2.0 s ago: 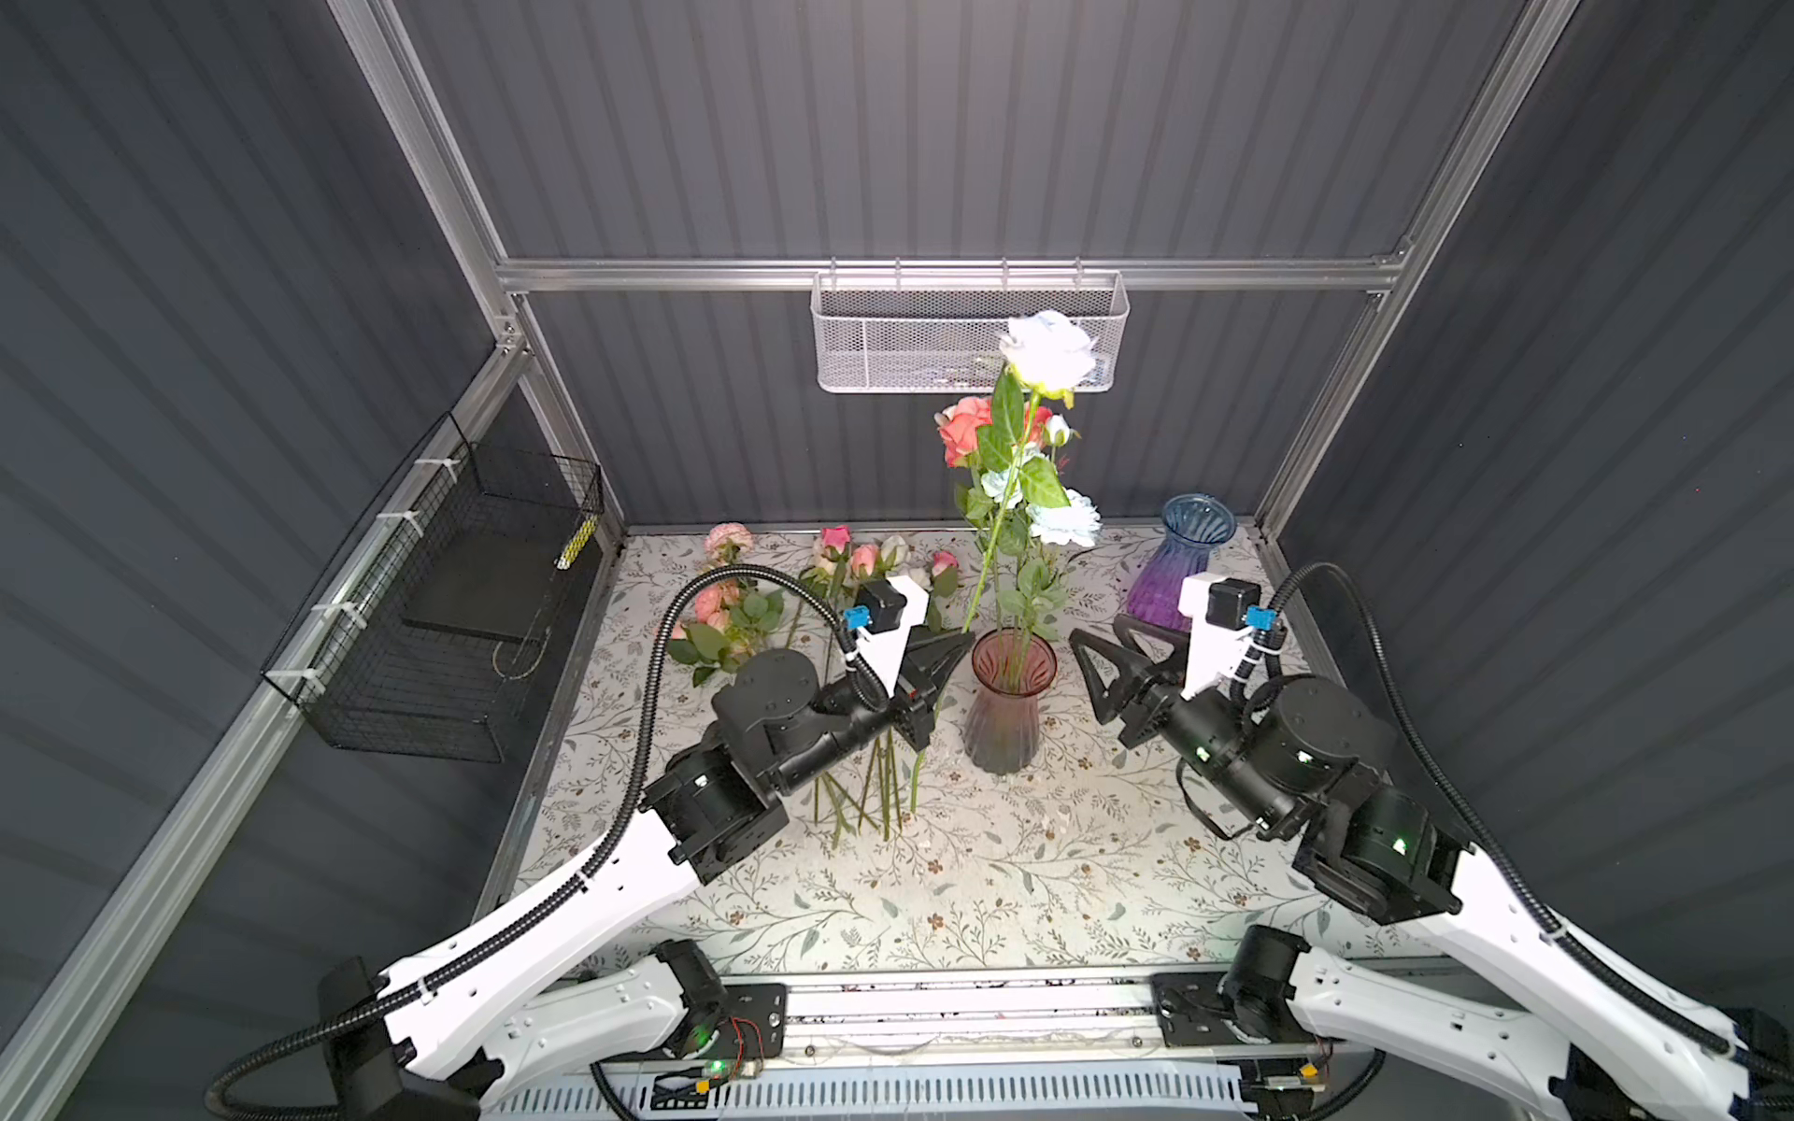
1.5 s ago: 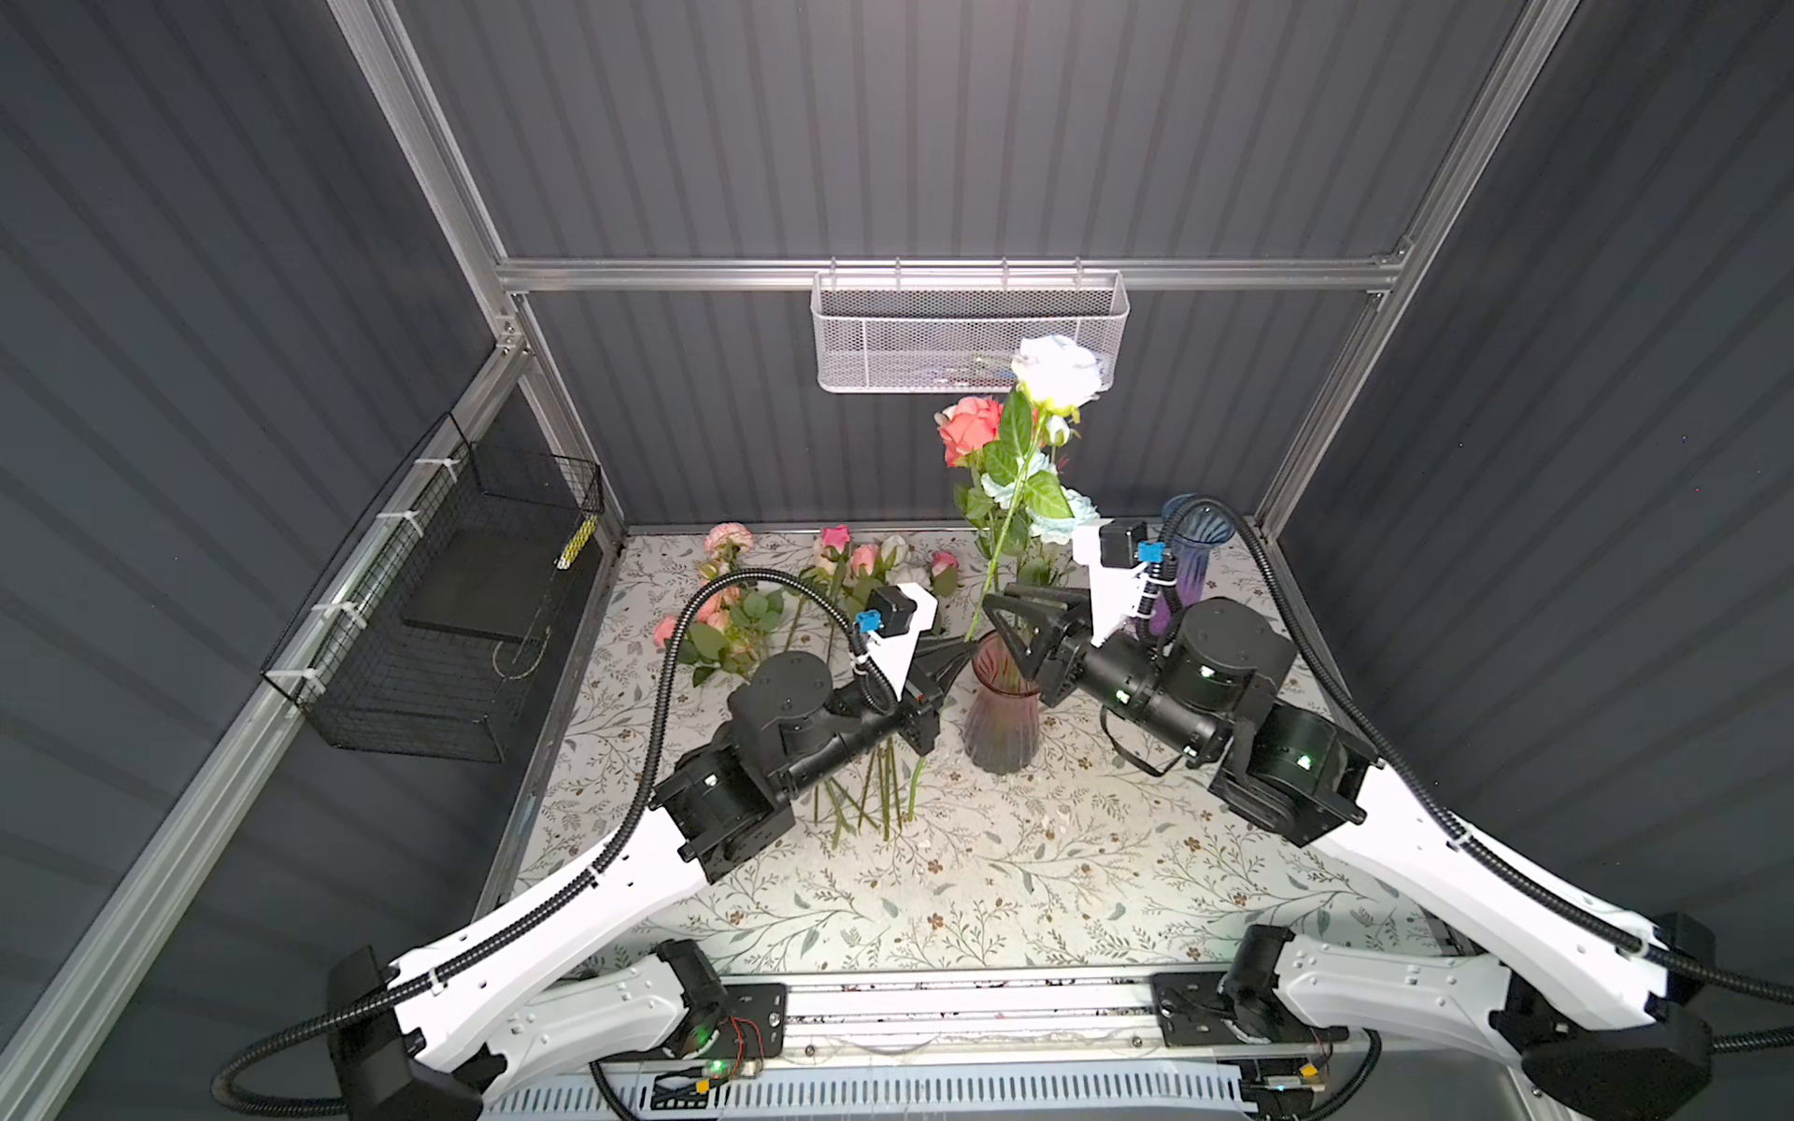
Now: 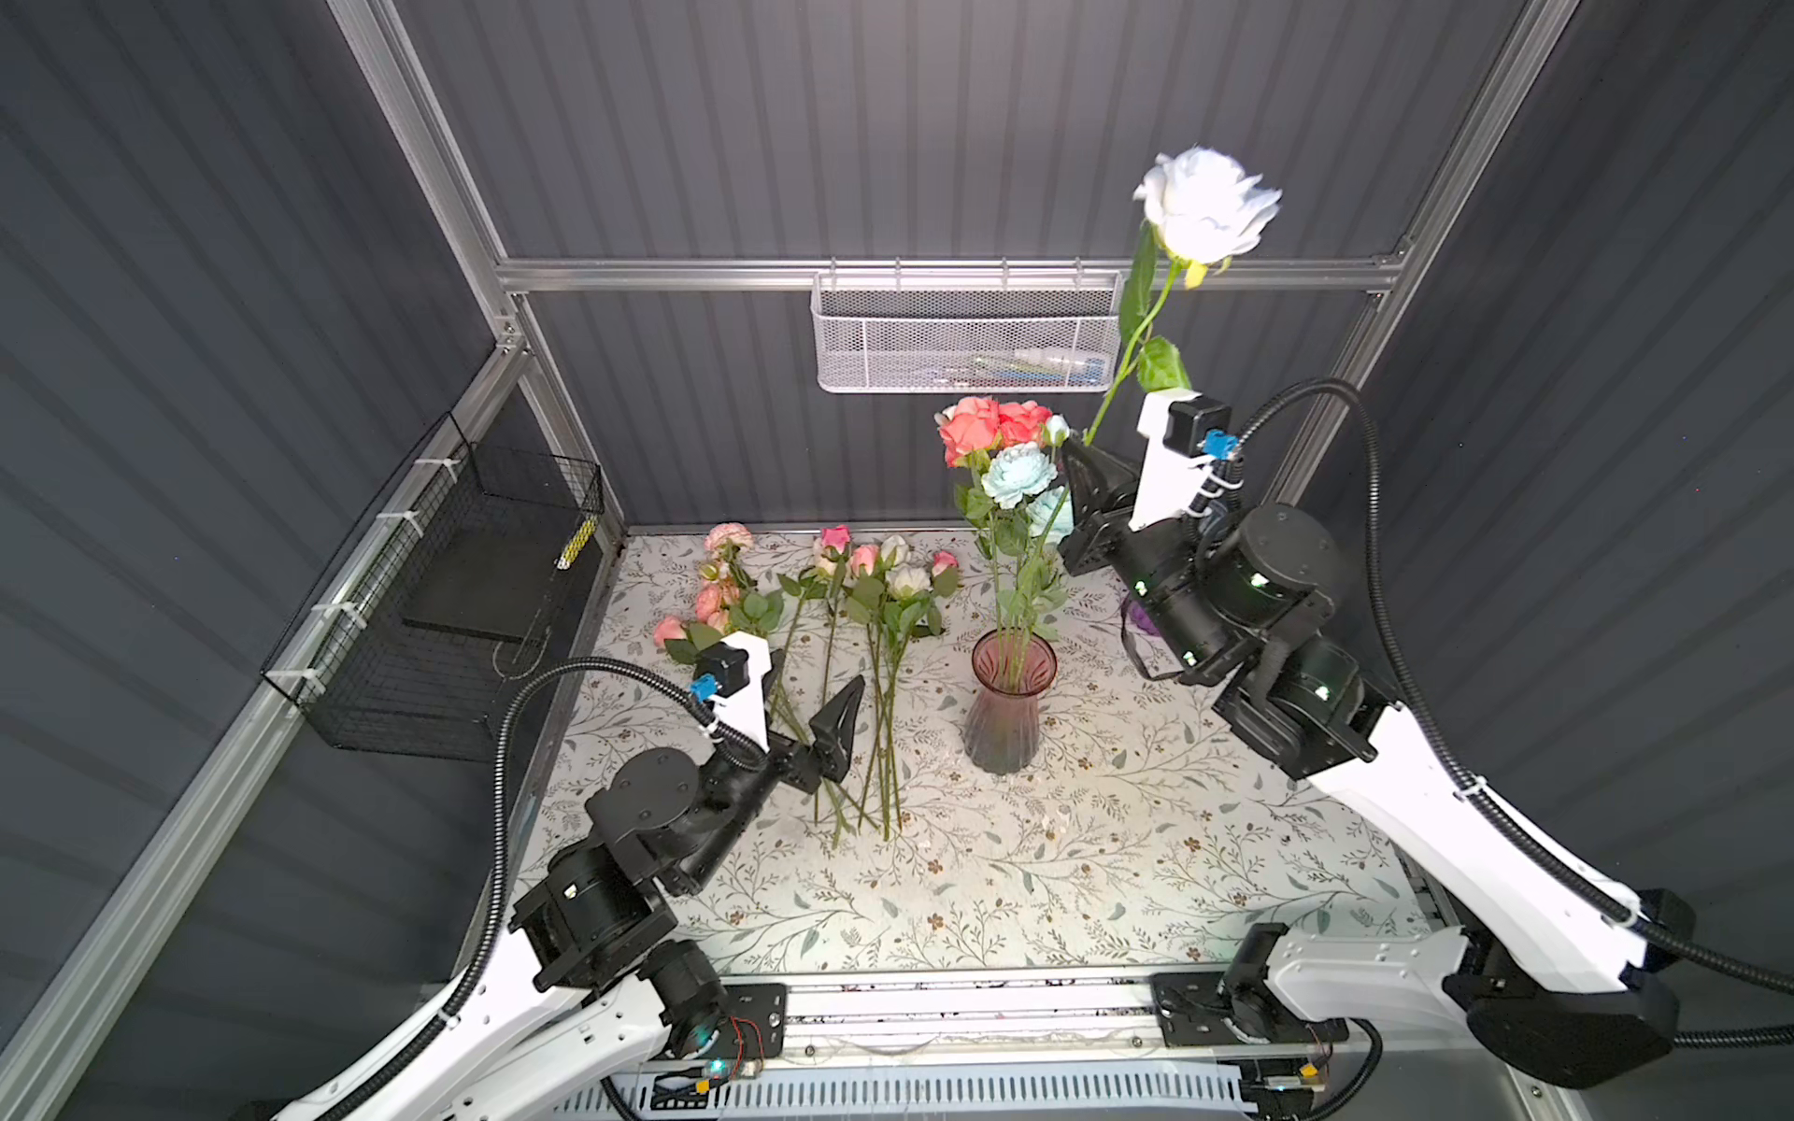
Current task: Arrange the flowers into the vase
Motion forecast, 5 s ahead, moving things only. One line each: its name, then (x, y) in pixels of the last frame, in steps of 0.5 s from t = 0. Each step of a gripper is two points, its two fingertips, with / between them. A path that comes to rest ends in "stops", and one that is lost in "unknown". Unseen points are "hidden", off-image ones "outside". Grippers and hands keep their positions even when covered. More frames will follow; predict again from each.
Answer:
large white rose: (1141, 348) (1040, 499) (1029, 546) stops
bright pink rose: (827, 650) (827, 650) (827, 650) (827, 650) (827, 650) (828, 650) (838, 647) (841, 577) (808, 493) (821, 423) (886, 380)
robot's left gripper: (790, 654)/(864, 681) (798, 661)/(873, 687) (821, 665)/(895, 691) (819, 659)/(884, 668) (802, 634)/(842, 631) (824, 657)/(842, 658) (843, 649)/(846, 648) (846, 591)/(849, 591) (830, 521)/(833, 522) (891, 518)/(895, 520) (945, 446)/(948, 447)
robot's right gripper: (1063, 443)/(1067, 442) (1011, 569)/(1020, 566) (1013, 599)/(1040, 590) (1084, 643)/(1117, 634) (1118, 688)/(1155, 687) (1116, 714)/(1151, 714) (1112, 713)/(1147, 713) (1107, 709)/(1140, 709) stops

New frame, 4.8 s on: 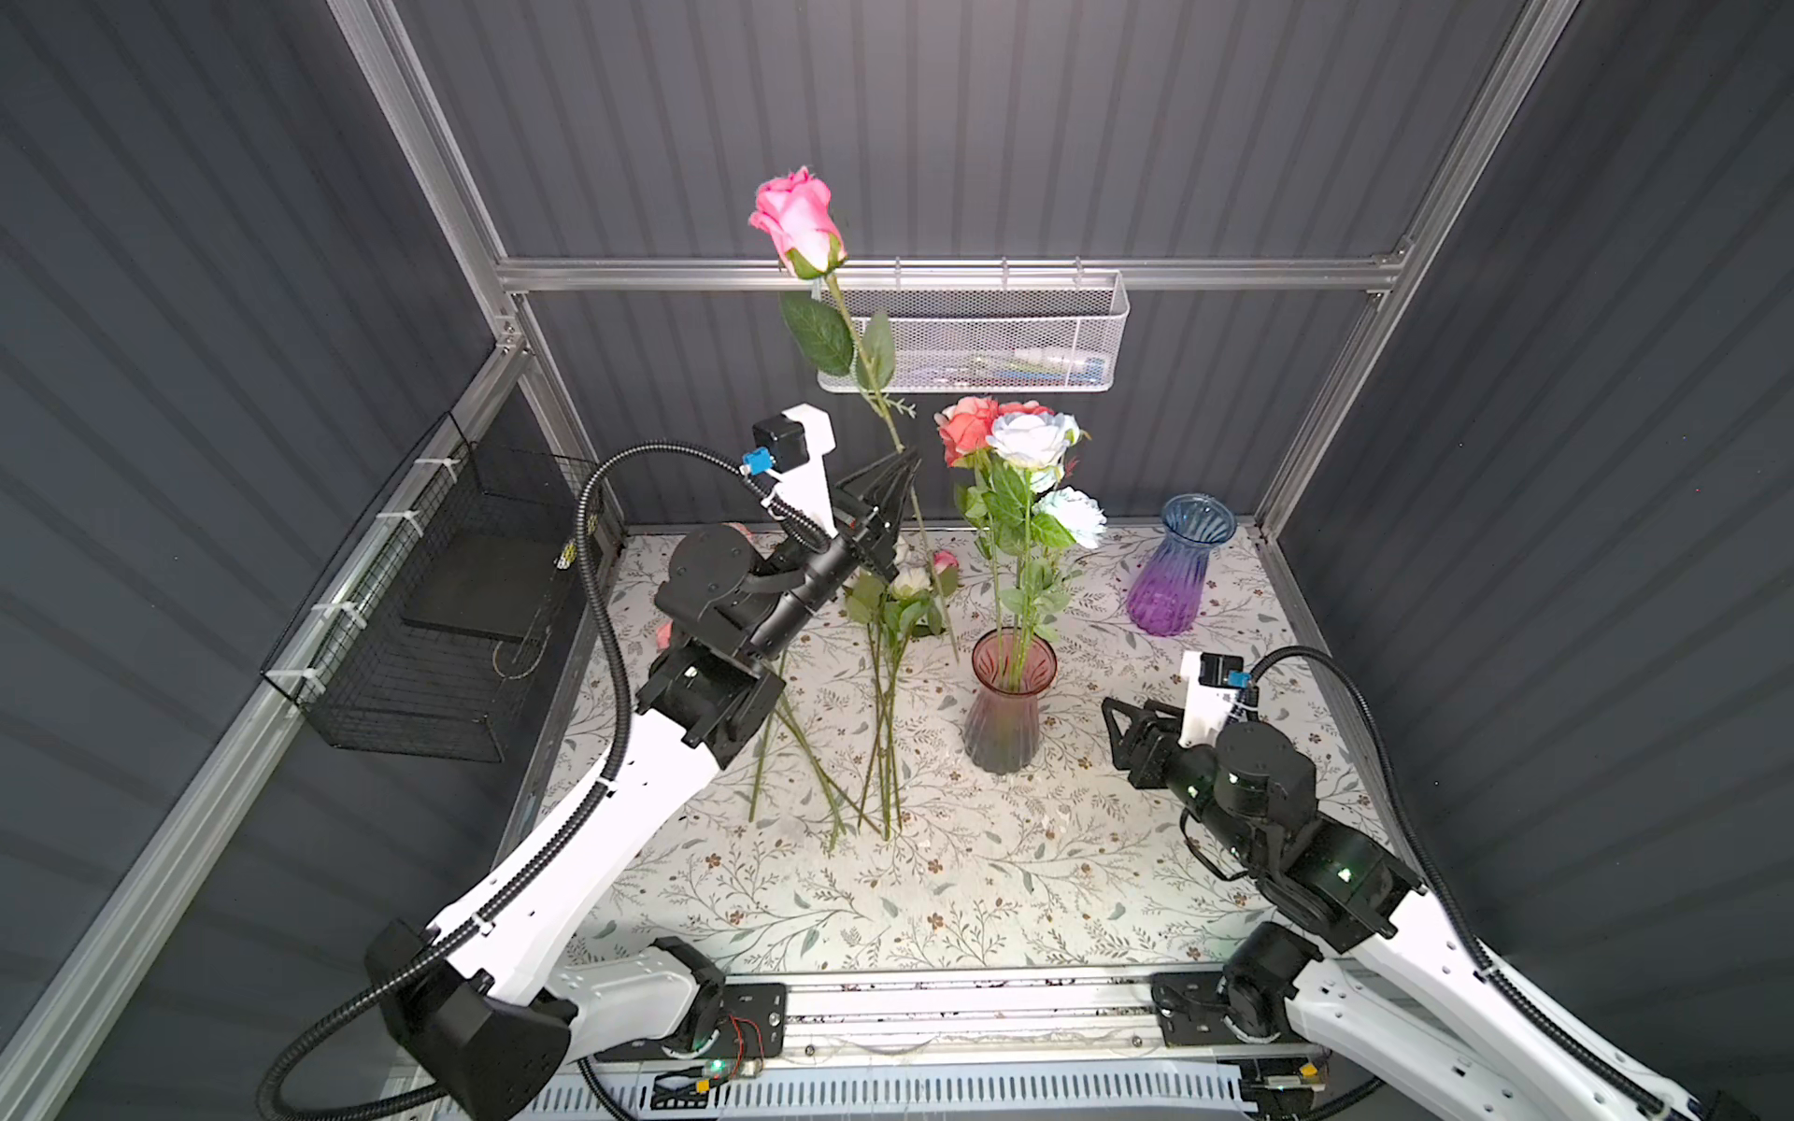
bright pink rose: (861, 367) (937, 405) (994, 481) (990, 548) (982, 570) (983, 562) stops
robot's left gripper: (916, 454)/(920, 455) (990, 472)/(993, 473) (1014, 529)/(1017, 531) (1004, 586)/(1011, 590) (972, 591)/(1018, 619) (901, 612)/(969, 650) (801, 669)/(841, 669) (781, 714)/(806, 705) (844, 671)/(867, 666) (869, 682)/(882, 681) (871, 688)/(880, 687)

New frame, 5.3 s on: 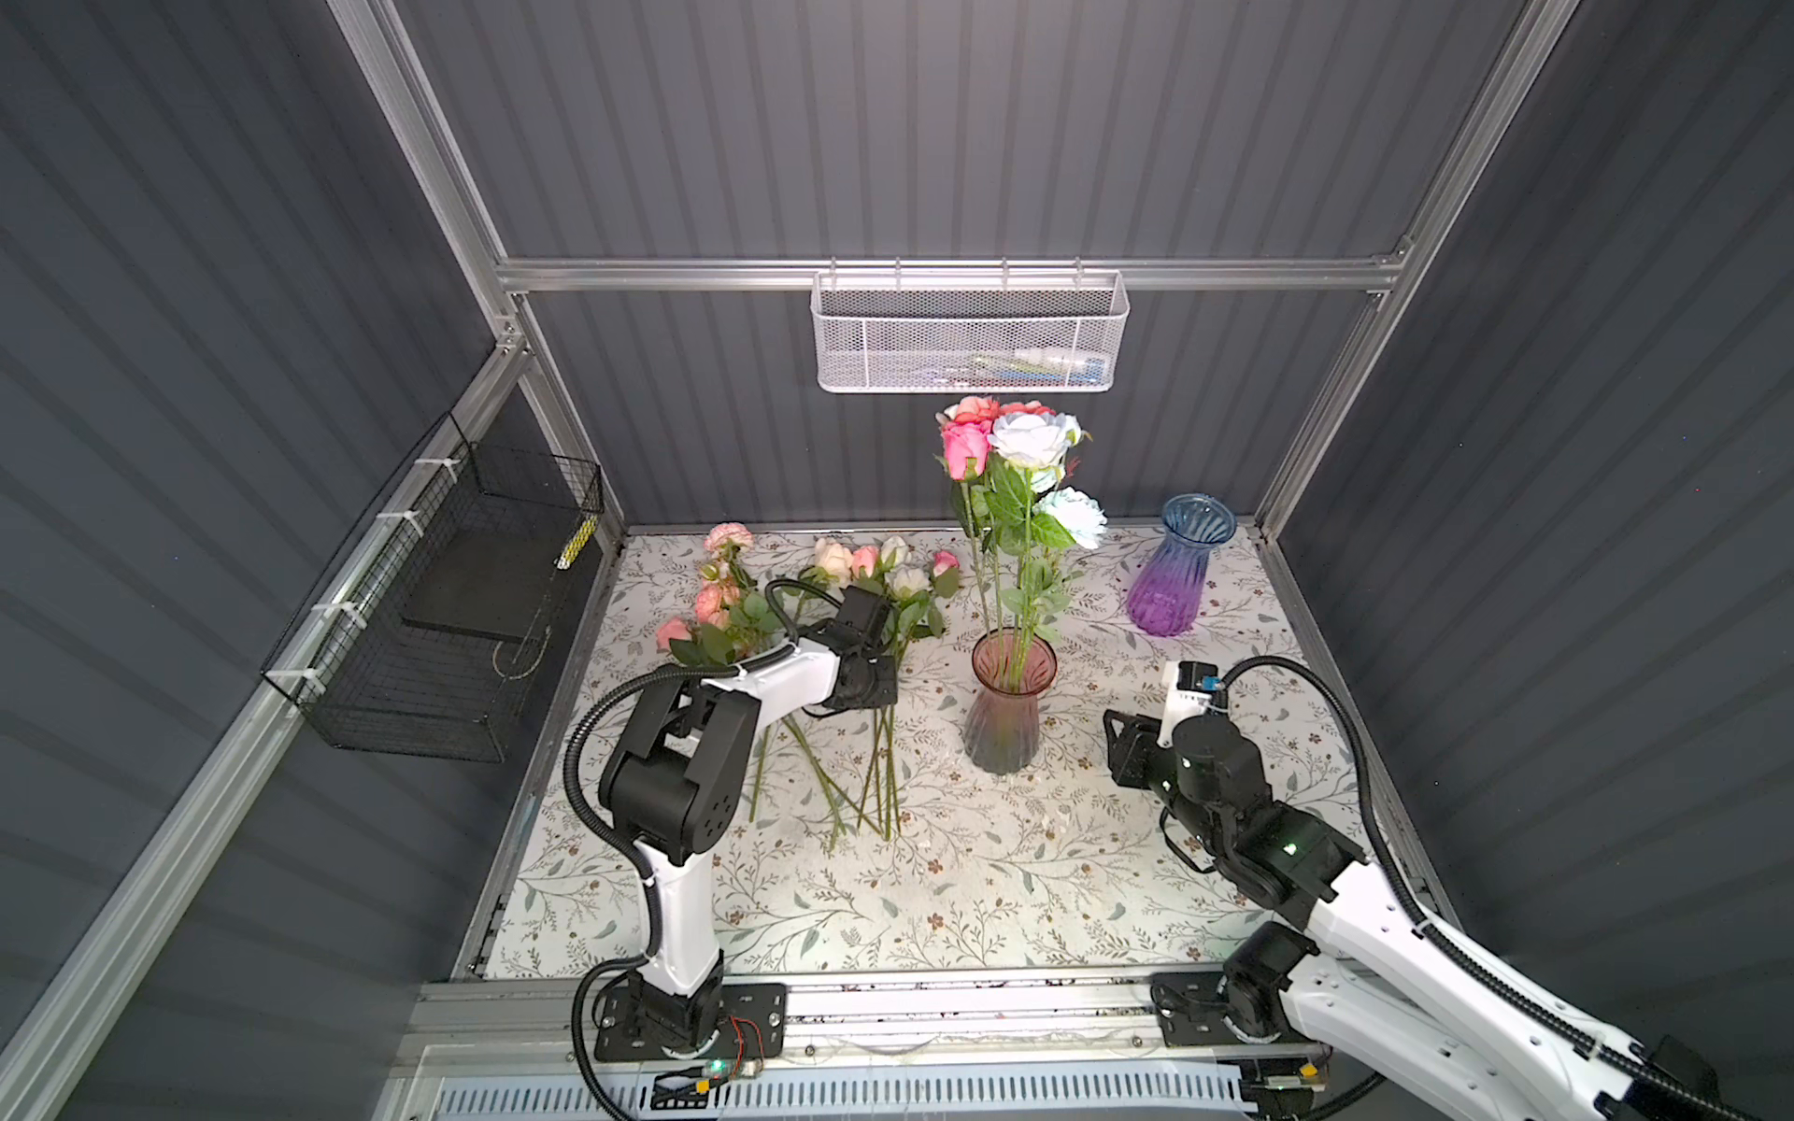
white rosebud: (886, 653) (886, 653) (883, 627) (862, 596) (841, 552) (920, 510) (989, 528) (987, 530) (989, 530) (1035, 456) (1086, 407)
robot's left gripper: (873, 693)/(881, 692) (876, 697)/(885, 696) (884, 694)/(885, 694) (862, 653)/(864, 652) (815, 652)/(817, 652) (926, 634)/(928, 636) (953, 658)/(955, 660) (953, 659)/(955, 661) (930, 653)/(965, 677) (828, 646)/(897, 683) (756, 679)/(834, 699)
robot's right gripper: (1106, 714)/(1134, 718) (1107, 713)/(1136, 717) (1108, 712)/(1138, 717) (1109, 712)/(1139, 717) (1110, 679)/(1144, 680) (993, 607)/(1024, 588) (947, 613)/(967, 599) (953, 597)/(956, 595) (948, 599)/(950, 597) (962, 563)/(965, 562) (1060, 466)/(1063, 464)

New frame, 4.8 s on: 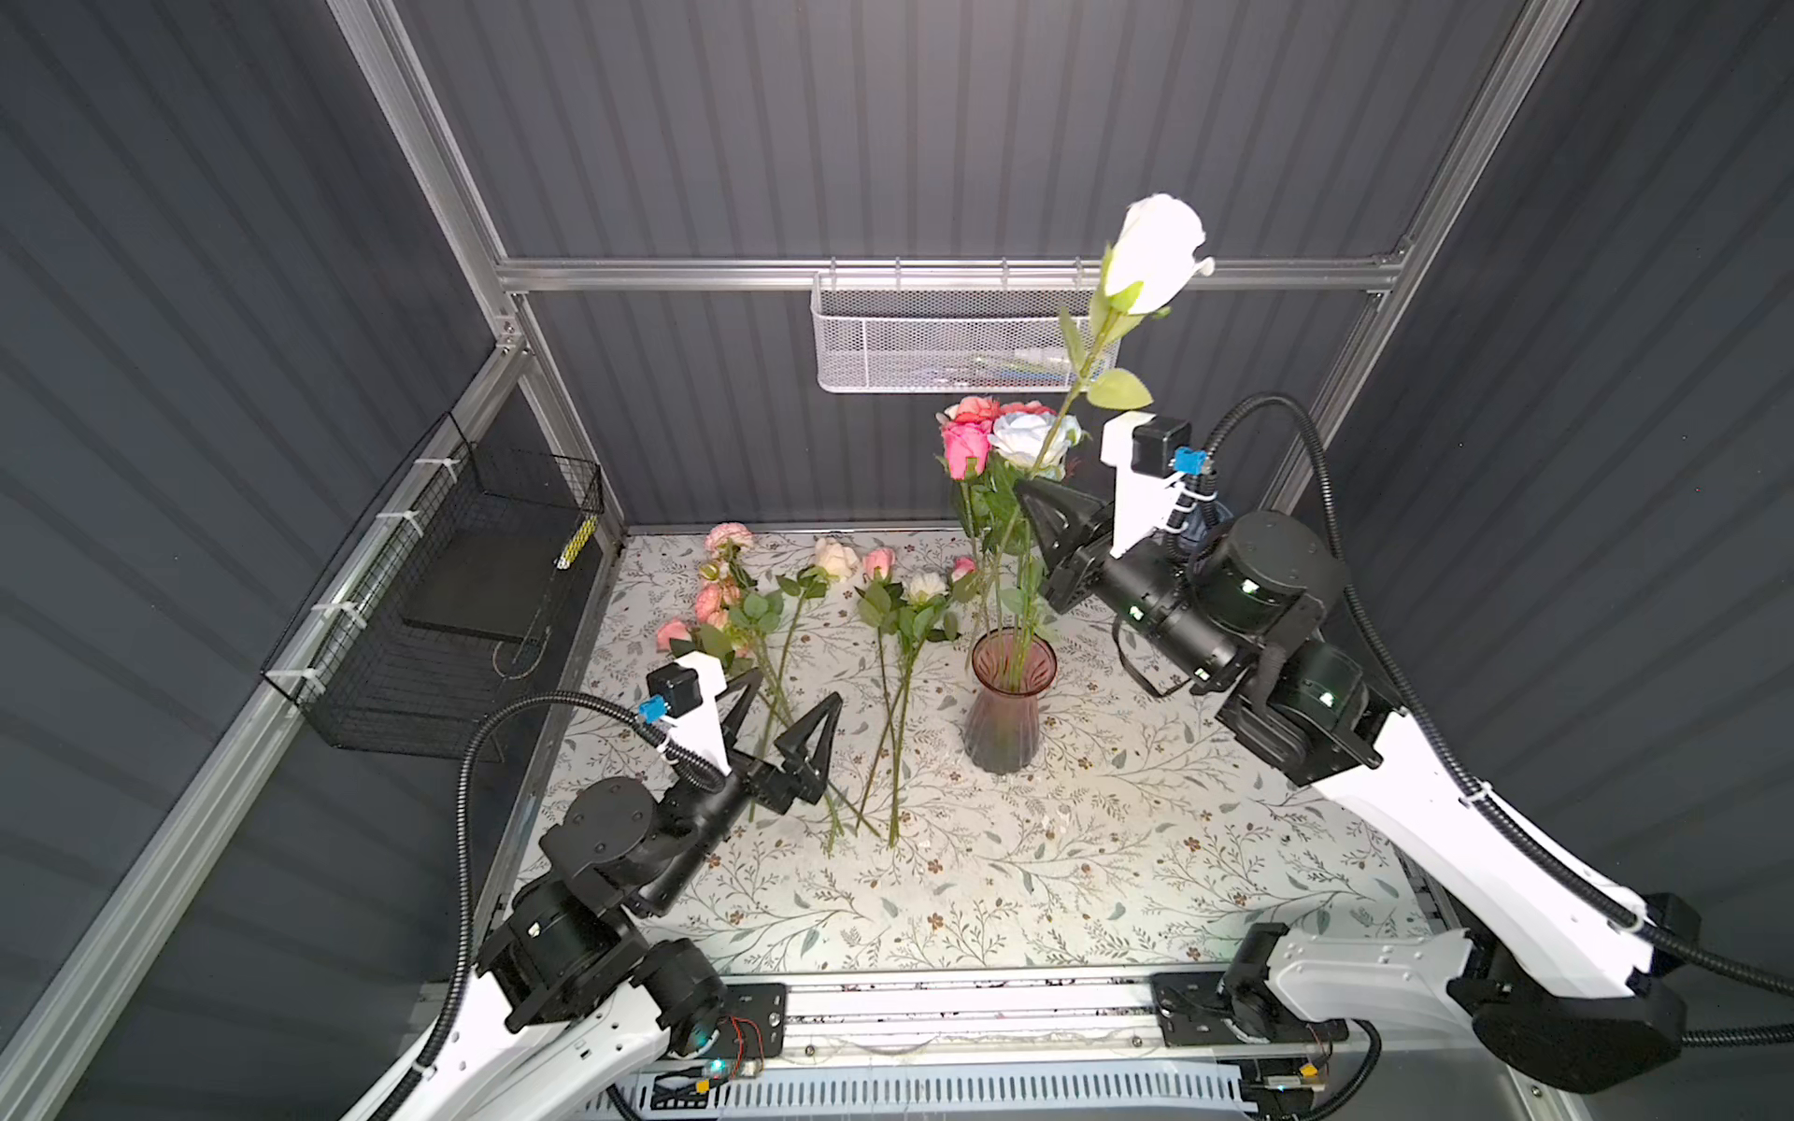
white rosebud: (1090, 378) (1080, 440) (1070, 502) (1060, 563) stops
pale peach rose: (883, 667) (883, 667) (883, 667) (883, 667) (883, 667) (883, 667) (883, 667) (876, 665) (849, 560) (833, 457) (987, 410)
robot's left gripper: (768, 673)/(842, 698) (763, 679)/(842, 697) (789, 679)/(867, 696) (813, 663)/(869, 660) (863, 665)/(901, 658) (872, 663)/(891, 660) (874, 659)/(883, 658) (881, 663)/(883, 663) (852, 573)/(856, 573) (853, 530)/(856, 531) (984, 462)/(988, 464)
robot's right gripper: (1015, 485)/(1018, 483) (1042, 528)/(1048, 526) (1042, 597)/(1068, 591) (1097, 635)/(1131, 631) (1122, 705)/(1157, 705) (1120, 718)/(1154, 718) (1123, 718)/(1157, 719) (1127, 722)/(1162, 724) (1127, 716)/(1162, 718) stops

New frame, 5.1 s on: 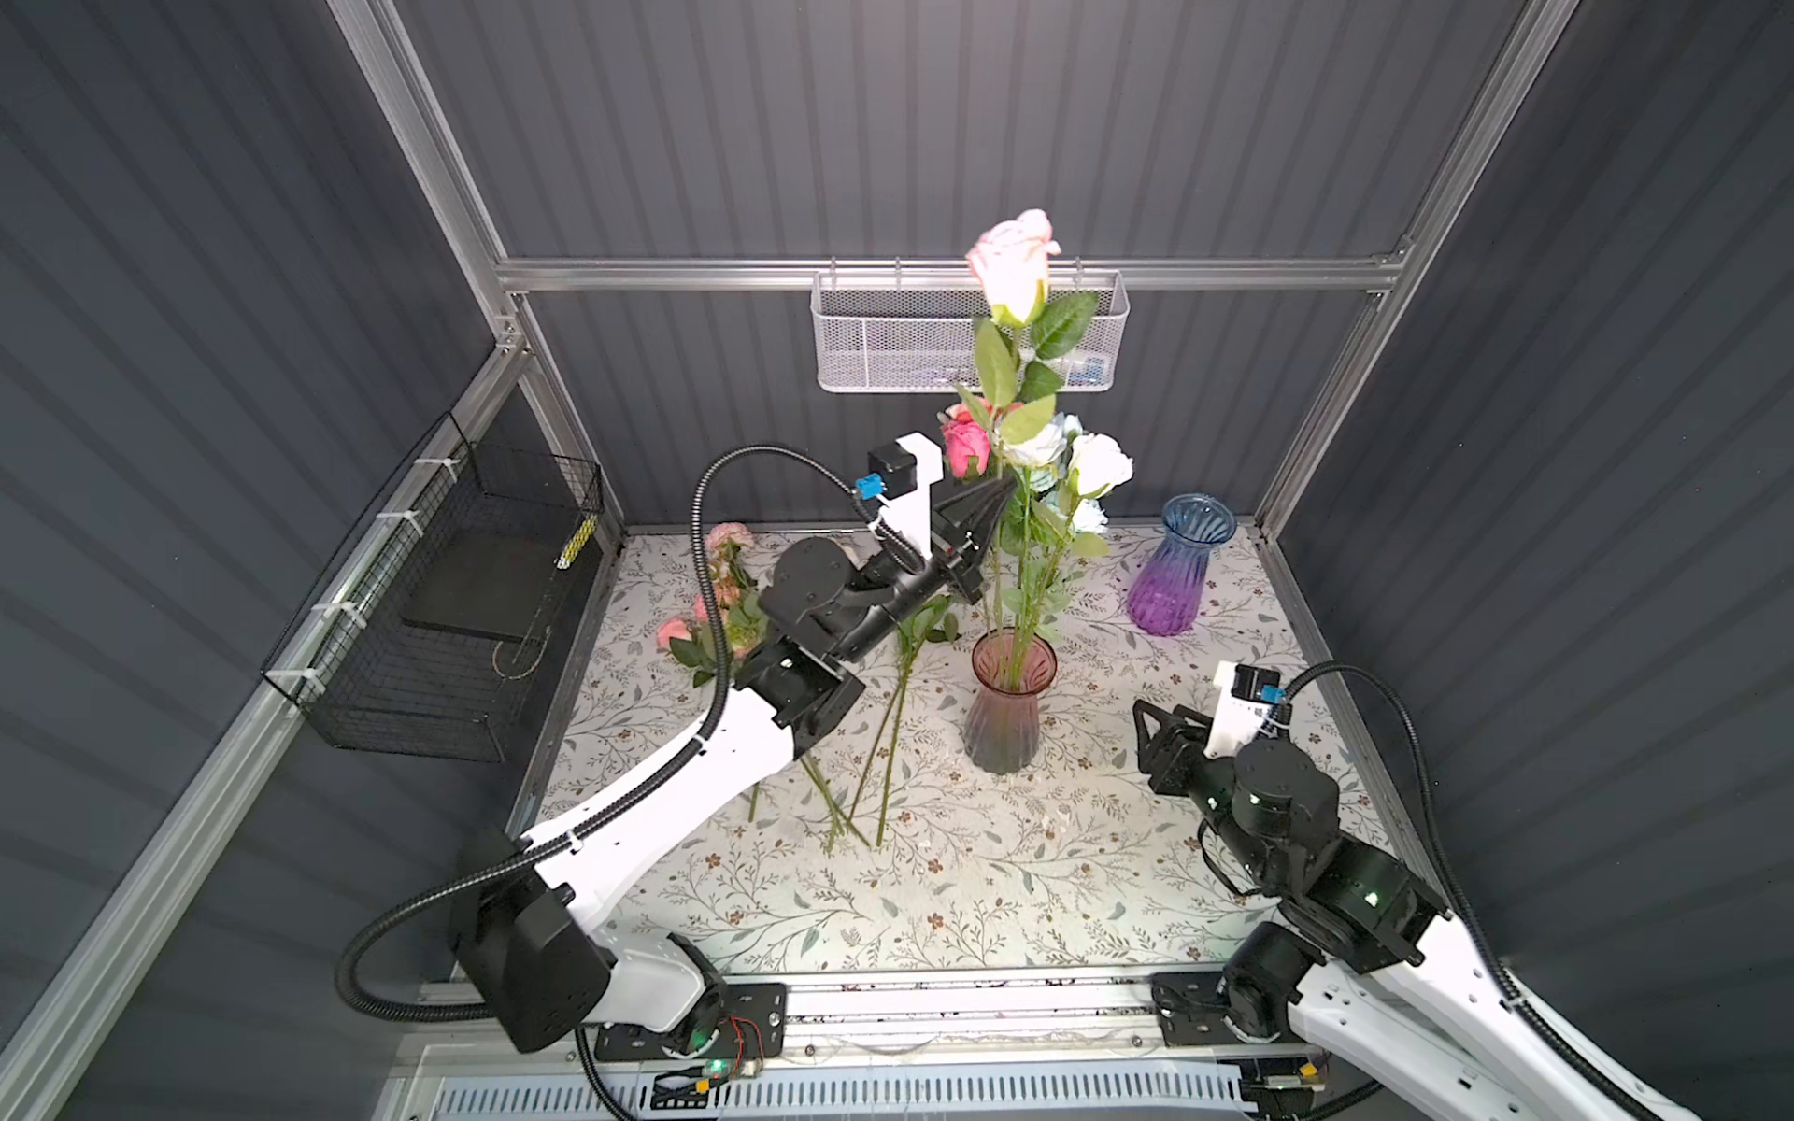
pale peach rose: (1018, 401) (1043, 479) (1037, 513) (1029, 515) (1026, 516) (1026, 516) (1026, 516) (1032, 513) (1023, 524) (1033, 560) (1051, 580)
robot's left gripper: (1007, 476)/(1010, 478) (1022, 528)/(1025, 530) (1015, 567)/(1045, 588) (964, 559)/(1027, 599) (907, 597)/(944, 618) (995, 565)/(1022, 580) (1008, 559)/(1018, 563) (1011, 561)/(1014, 563) (1019, 579)/(1022, 580) (1021, 613)/(1024, 614) (1001, 625)/(1029, 639)
robot's right gripper: (1136, 703)/(1173, 708) (1144, 707)/(1182, 713) (1136, 708)/(1176, 714) (1126, 703)/(1171, 709) (1108, 681)/(1151, 685) (1108, 681)/(1150, 685) (1120, 687)/(1162, 691) stops

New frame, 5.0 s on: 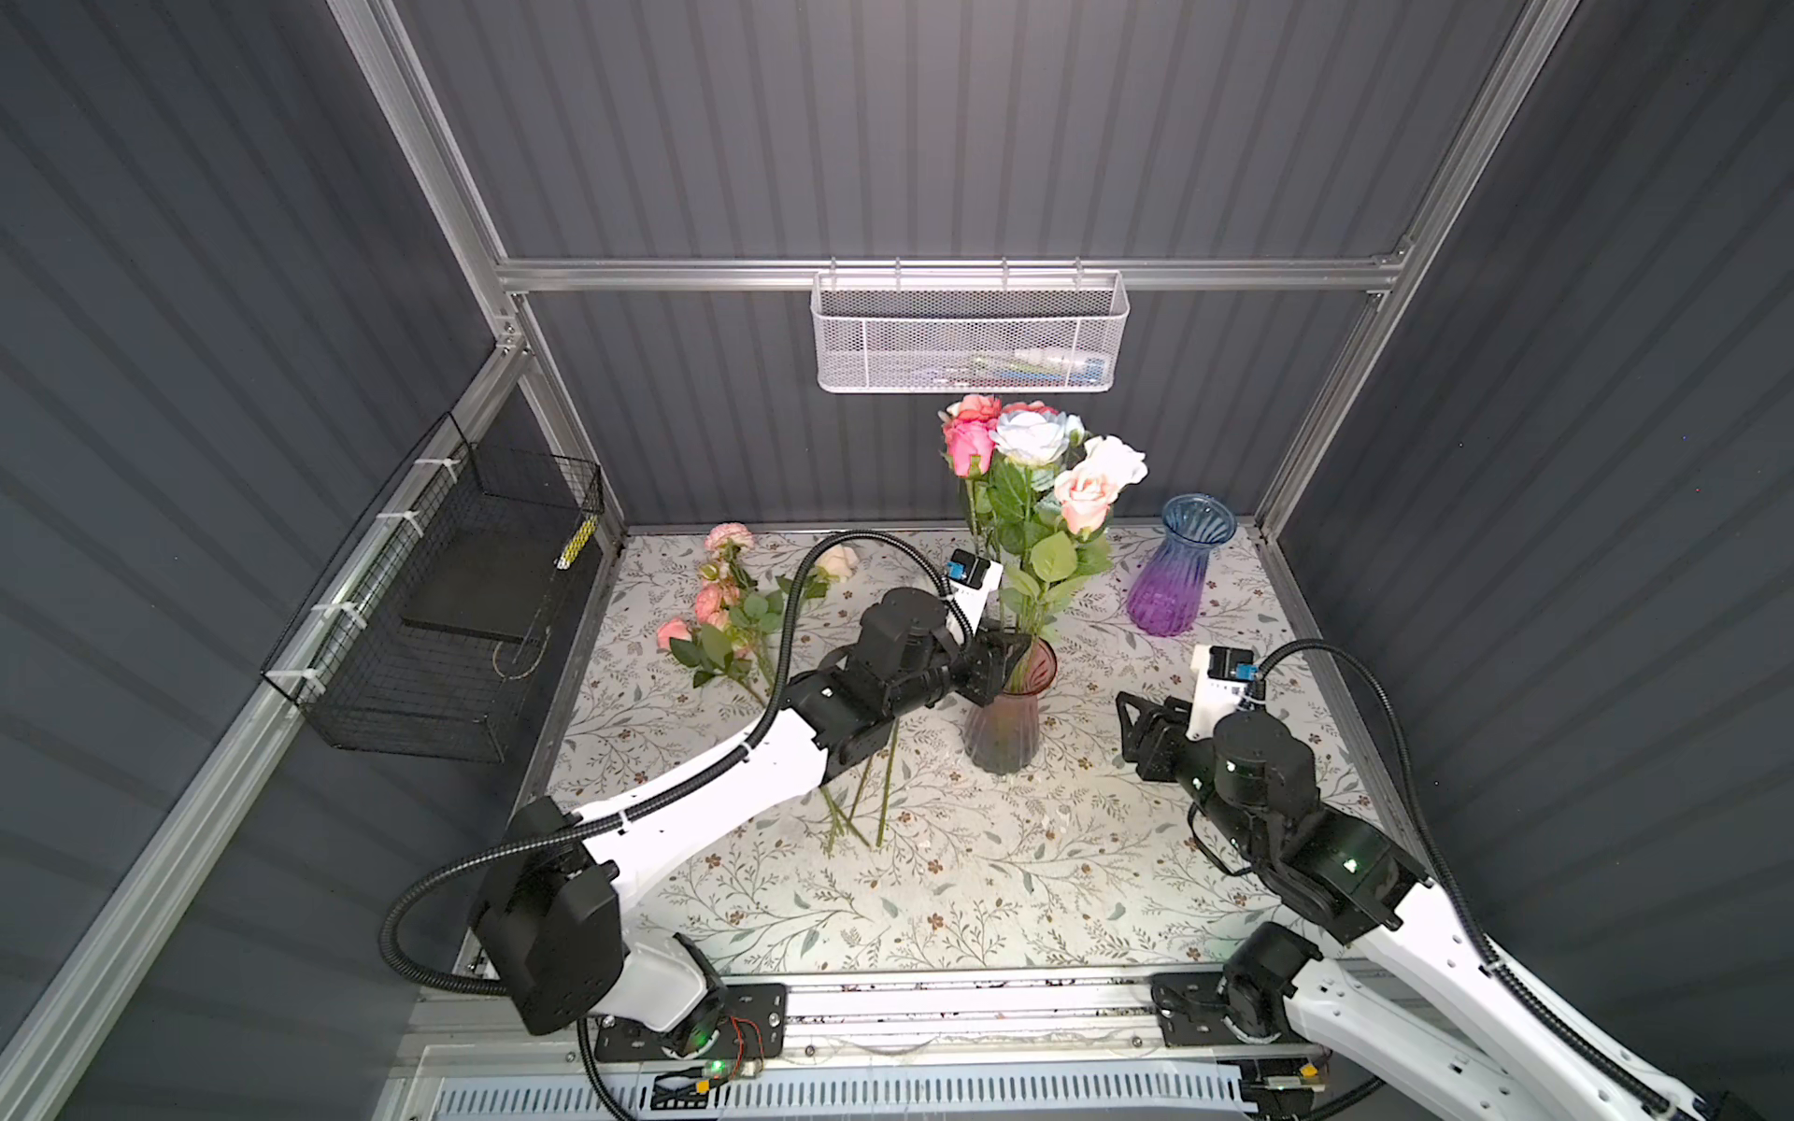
large white rose: (1029, 546) (1029, 546) (1029, 546) (1030, 532) (1031, 518) (1038, 488) (1038, 469) stops
bright pink rose: (984, 555) (984, 555) (984, 555) (984, 543) (984, 531) (994, 502) (996, 482) stops
white rosebud: (1065, 563) (1074, 563) (1074, 563) (1076, 546) (1078, 529) (1086, 498) (1086, 479) stops
pale peach rose: (1051, 580) (1116, 603) (1107, 586) (1104, 562) (1101, 538) (1104, 504) (1106, 485) stops
red glass vase: (1009, 701) (1009, 701) (1009, 701) (1013, 686) (1018, 670) (1025, 640) (1024, 617) stops
coral flower stem: (995, 527) (995, 527) (995, 527) (995, 515) (995, 503) (1005, 476) (1007, 457) stops
light blue flower stem: (1046, 558) (1046, 558) (1046, 558) (1046, 543) (1046, 528) (1052, 498) (1052, 479) stops
robot's left gripper: (1001, 625)/(1029, 639) (892, 595)/(955, 619) (781, 680)/(852, 685) (772, 685)/(845, 690) (767, 685)/(840, 690) (765, 687)/(839, 691) (766, 688)/(841, 692) (770, 689)/(845, 693) (792, 721)/(866, 717) (774, 747)/(846, 732) (775, 752)/(846, 738)
robot's right gripper: (1119, 696)/(1164, 700) (1095, 665)/(1139, 672) (1039, 665)/(1076, 679) (1034, 666)/(1051, 674) (1045, 652)/(1053, 655) (1057, 595)/(1065, 599) (1050, 576)/(1068, 584) (1075, 593)/(1113, 607) (1192, 618)/(1236, 647) (1214, 531)/(1255, 569) (1204, 527)/(1226, 550)

